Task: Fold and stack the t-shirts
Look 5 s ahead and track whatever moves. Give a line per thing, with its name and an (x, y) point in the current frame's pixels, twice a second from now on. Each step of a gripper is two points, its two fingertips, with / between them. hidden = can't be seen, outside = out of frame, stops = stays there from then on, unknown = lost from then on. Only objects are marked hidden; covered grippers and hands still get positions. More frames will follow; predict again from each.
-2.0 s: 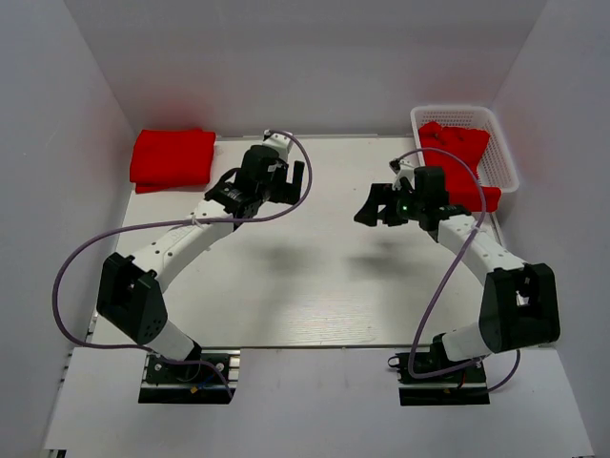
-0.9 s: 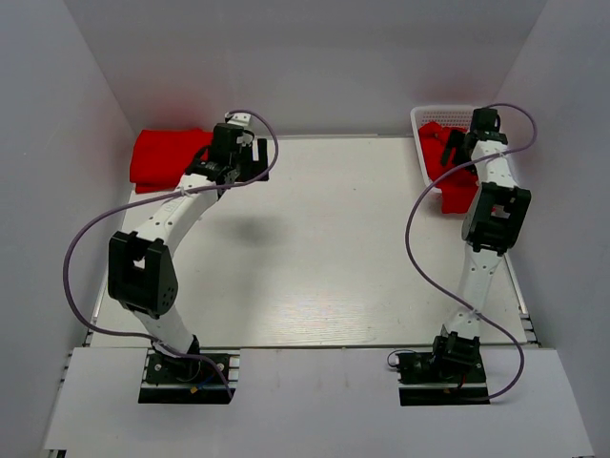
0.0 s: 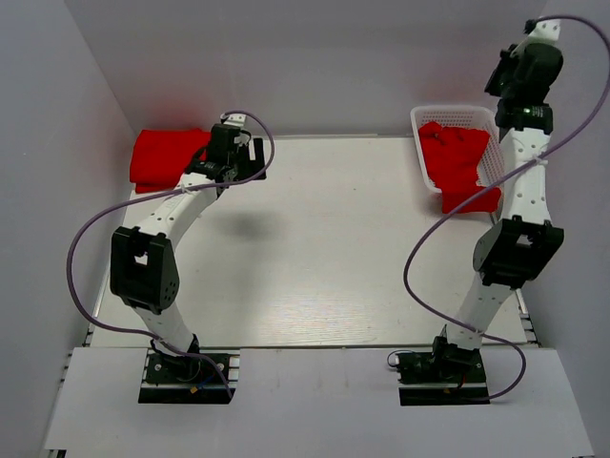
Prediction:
red t-shirt: (459, 166) (459, 166) (459, 166) (459, 166) (458, 158) (459, 119) (408, 95) (327, 128) (305, 198) (302, 207) (302, 207)
robot's left gripper: (232, 170)/(261, 169) (230, 166)/(259, 165) (231, 173)/(259, 171) (230, 176)/(258, 174) (228, 176)/(257, 174) (230, 171)/(259, 170) (225, 168)/(254, 167) (201, 162)/(232, 155) (218, 200)/(246, 192) (242, 228)/(269, 223) (243, 240)/(269, 237)
robot's right gripper: (497, 74)/(497, 74) (457, 115)/(486, 121) (437, 169)/(462, 175) (447, 175)/(447, 176) (465, 135)/(465, 135) (483, 64)/(483, 64) (420, 36)/(420, 36) (340, 92)/(341, 92) (344, 206)/(367, 196) (351, 218)/(375, 210) (334, 239)/(355, 233)

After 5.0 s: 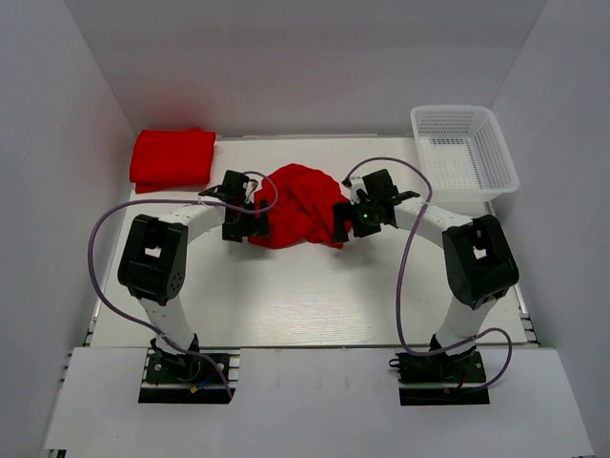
red t-shirt: (302, 207) (302, 207) (305, 198) (300, 186) (319, 151) (329, 162) (334, 209) (334, 253) (334, 260) stops
robot's left gripper: (243, 240)/(269, 238) (262, 239)/(262, 239) (233, 173)/(233, 173) (168, 149)/(168, 149) (150, 106)/(150, 106) (97, 103)/(97, 103) (166, 114)/(166, 114) (191, 192)/(219, 183) (206, 196)/(235, 186) (229, 238)/(256, 229) (233, 237)/(259, 228)
robot's right gripper: (332, 241)/(354, 234) (340, 230)/(340, 230) (369, 180)/(369, 180) (429, 144)/(429, 144) (472, 81)/(472, 81) (551, 70)/(551, 70) (476, 68)/(476, 68) (378, 166)/(405, 163) (374, 198)/(400, 196) (357, 230)/(381, 227) (361, 229)/(384, 229)

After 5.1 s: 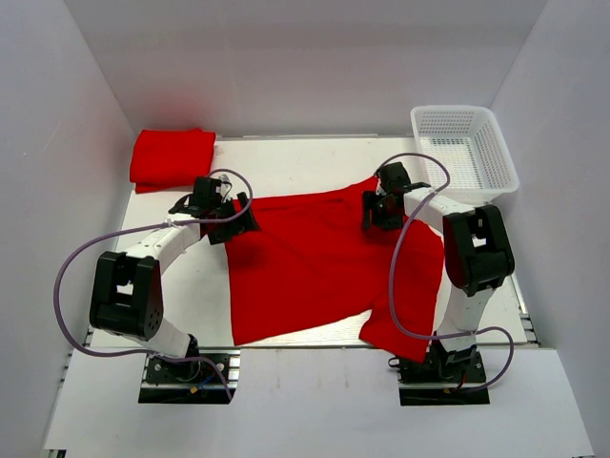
red t-shirt: (334, 260) (334, 260) (334, 258) (335, 253) (335, 252) (335, 252) (335, 250) (335, 242) (335, 236) (334, 235) (332, 231)
robot's left gripper: (233, 238)/(259, 228) (235, 243)/(260, 234) (236, 244)/(261, 235) (236, 230)/(262, 222) (233, 225)/(259, 217) (234, 223)/(259, 214) (233, 229)/(259, 220) (231, 233)/(257, 224) (232, 218)/(258, 209) (234, 204)/(260, 196) (242, 178)/(266, 170)
robot's right gripper: (364, 228)/(383, 229) (376, 225)/(376, 225) (368, 175)/(368, 175) (341, 129)/(356, 123) (336, 134)/(359, 123) (338, 156)/(361, 151) (334, 163)/(355, 163) (333, 133)/(352, 138) (347, 124)/(371, 124) (369, 170)/(396, 170) (371, 213)/(397, 214)

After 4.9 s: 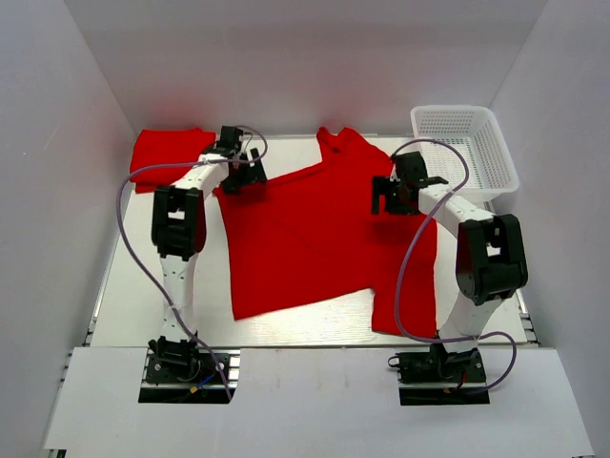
red t-shirt: (334, 234) (329, 222) (329, 221) (329, 221) (329, 221) (329, 221) (329, 221) (328, 223) (326, 225) (323, 221) (321, 206)
robot's left gripper: (238, 193)/(263, 184) (247, 165)/(269, 157) (235, 175)/(260, 167) (199, 274)/(226, 258) (201, 285)/(223, 270) (216, 266)/(216, 266) (214, 270)/(214, 270) (213, 274)/(213, 274) (212, 276)/(212, 276) (214, 273)/(214, 273) (213, 236)/(213, 236)
robot's right gripper: (373, 212)/(400, 213) (362, 211)/(387, 212) (374, 195)/(402, 196) (392, 247)/(421, 255) (393, 271)/(421, 279) (393, 274)/(421, 283) (389, 298)/(416, 311) (391, 307)/(407, 315) (399, 311)/(399, 311) (391, 288)/(391, 288) (378, 219)/(378, 219)

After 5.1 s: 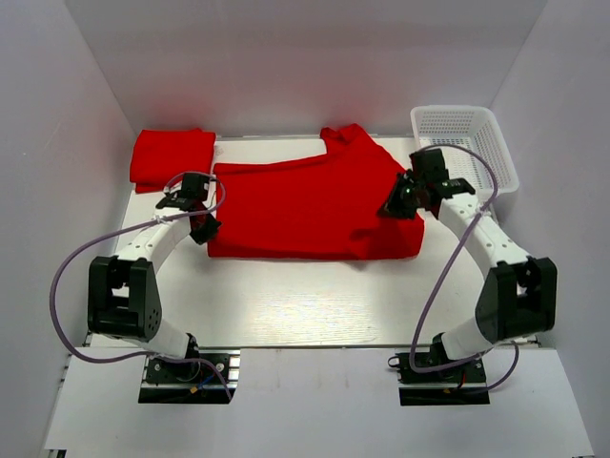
red t-shirt: (320, 203) (319, 197) (319, 195) (319, 195) (319, 195) (322, 213) (324, 229) stops
robot's left gripper: (211, 237)/(211, 237) (206, 224)/(206, 224) (210, 212)/(210, 212) (196, 206)/(217, 188) (222, 222)/(243, 206) (223, 249)/(244, 232) (208, 230)/(233, 214) (205, 233)/(230, 218) (204, 243)/(230, 229) (204, 251)/(230, 237) (204, 250)/(230, 235)
robot's right gripper: (379, 213)/(379, 213) (382, 187)/(382, 187) (381, 169)/(381, 169) (365, 157)/(387, 167) (363, 206)/(384, 215) (374, 244)/(396, 255) (363, 215)/(390, 207) (340, 225)/(366, 214) (339, 233)/(366, 225) (347, 238)/(368, 233) (357, 236)/(357, 236)

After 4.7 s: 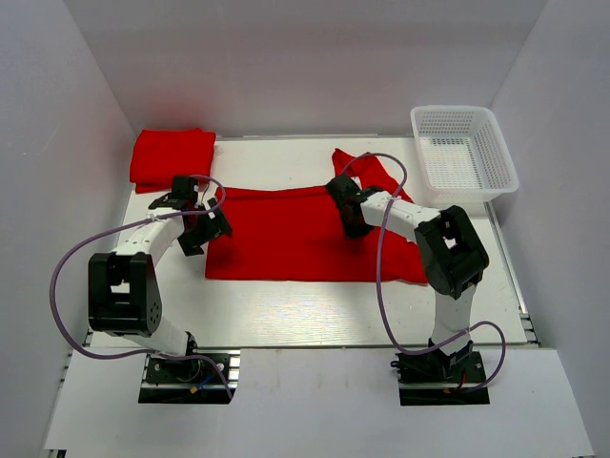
red t-shirt: (324, 229) (324, 229) (324, 229) (324, 229) (324, 229) (325, 230) (324, 239) (323, 245) stops
robot's left gripper: (204, 251)/(230, 236) (205, 249)/(231, 234) (209, 251)/(234, 237) (212, 248)/(237, 235) (213, 237)/(238, 224) (221, 251)/(245, 237) (218, 271)/(242, 256) (206, 214)/(230, 199) (203, 215)/(228, 203) (212, 214)/(229, 205) (224, 212)/(224, 212)
robot's right gripper: (358, 236)/(359, 236) (355, 232)/(355, 232) (344, 210)/(344, 210) (336, 204)/(336, 204) (315, 195)/(342, 195) (355, 238)/(382, 241) (357, 270)/(383, 272) (343, 189)/(371, 190) (347, 193)/(373, 196) stops

